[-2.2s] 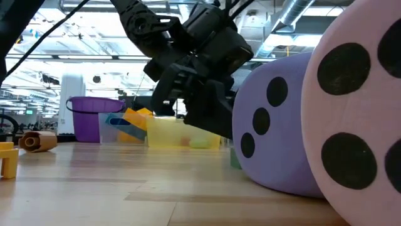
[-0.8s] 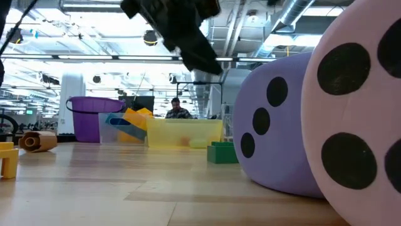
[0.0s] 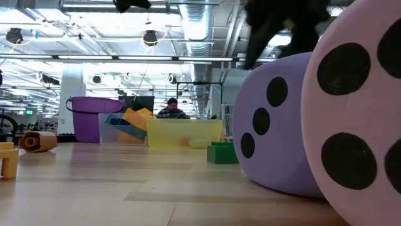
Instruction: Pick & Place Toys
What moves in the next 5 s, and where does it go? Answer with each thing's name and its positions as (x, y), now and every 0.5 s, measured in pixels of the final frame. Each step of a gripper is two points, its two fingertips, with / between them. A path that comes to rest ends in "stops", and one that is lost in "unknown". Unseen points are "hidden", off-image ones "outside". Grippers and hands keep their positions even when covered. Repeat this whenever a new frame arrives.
green toy block: (224, 153) (224, 153) (224, 153) (224, 153) (224, 153) (224, 153) (224, 153) (206, 154) (198, 154) stops
green toy block: hidden hidden hidden hidden hidden hidden hidden (237, 151) (221, 118) (204, 118) (186, 129)
robot's left gripper: (151, 8)/outside outside (144, 6)/outside (143, 7)/outside (143, 7)/outside (143, 7)/outside (143, 7)/outside (142, 7)/outside (141, 8)/outside outside outside
robot's right gripper: (248, 84)/(267, 99) (256, 116)/(281, 130) (253, 134)/(278, 146) (250, 141)/(275, 159) (248, 140)/(272, 158) (258, 140)/(280, 157) (252, 133)/(266, 143) (242, 159)/(262, 172) (234, 147)/(242, 151) (195, 38)/(201, 44) (192, 59)/(197, 64)

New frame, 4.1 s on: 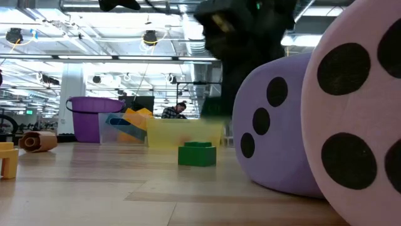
green toy block: (217, 110) (200, 121) (183, 131) (169, 140) stops
robot's left gripper: (140, 9)/outside outside outside outside (156, 57)/(152, 48) (177, 92)/(175, 76) outside outside (256, 11)/outside outside (159, 80)/(154, 52)
robot's right gripper: (225, 125)/(233, 129) (194, 39)/(200, 44) (185, 58)/(191, 65) (176, 39)/(188, 52) outside/(240, 0) outside outside outside outside outside outside/(309, 3)

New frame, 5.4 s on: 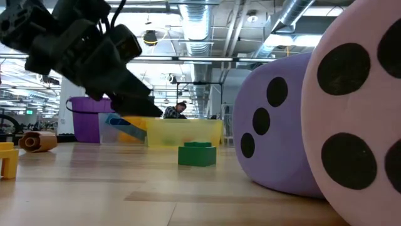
green toy block: (197, 154) (197, 154) (197, 154) (197, 154) (203, 122) (210, 81) (199, 74) (198, 139) stops
robot's left gripper: (161, 113)/(149, 93) (165, 149)/(149, 143) (203, 157)/(179, 155) (210, 158)/(187, 158) (207, 162)/(192, 161) (215, 120)/(210, 114) (197, 63)/(203, 58) (185, 69)/(196, 60) (193, 59)/(183, 28) (50, 65)/outside (52, 99)/outside
robot's right gripper: outside/(309, 3) outside/(309, 4) outside/(309, 4) outside/(310, 4) outside/(310, 4) outside/(310, 4) outside/(305, 0) outside outside outside/(302, 1) outside

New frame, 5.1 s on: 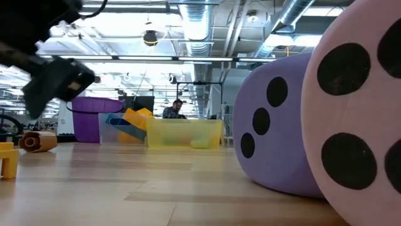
yellow toy block: (4, 161) (4, 161) (4, 161) (7, 163) (7, 163) (8, 163) (9, 163) (72, 109) (167, 58) (159, 138) (157, 139)
robot's left gripper: (34, 114)/outside (28, 138)/outside (51, 156)/outside (36, 170)/outside (21, 167)/outside (23, 197)/outside outside (110, 120)/(84, 111) (180, 62)/(184, 57) (172, 60)/(182, 50) (174, 54)/(175, 38)

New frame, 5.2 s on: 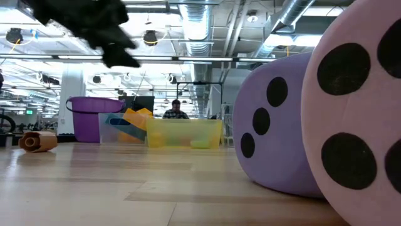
brown toy block: (38, 142) (38, 142) (38, 142) (38, 142) (38, 142) (38, 142) (39, 142) (39, 142) (42, 141) (94, 106) (163, 61)
robot's left gripper: (144, 65)/(140, 48) (86, 92)/(75, 78) (72, 116)/(55, 105) (64, 123)/(38, 114) (54, 135)/(26, 129) (51, 139)/(22, 135) (49, 151)/(22, 152) (52, 151)/(27, 151) (49, 151)/(34, 151) (95, 130)/(87, 124) (178, 61)/(183, 51)

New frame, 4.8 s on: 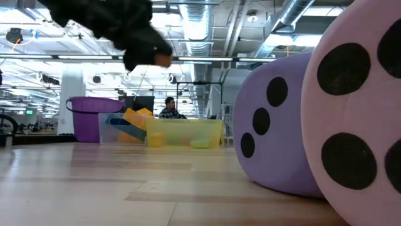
brown toy block: (160, 59) (168, 63) (169, 96) (171, 128) (171, 141) stops
robot's left gripper: (170, 66)/(171, 54) (172, 67)/(180, 60) (186, 72)/(196, 65) (190, 30)/(194, 7) outside outside outside outside outside outside outside

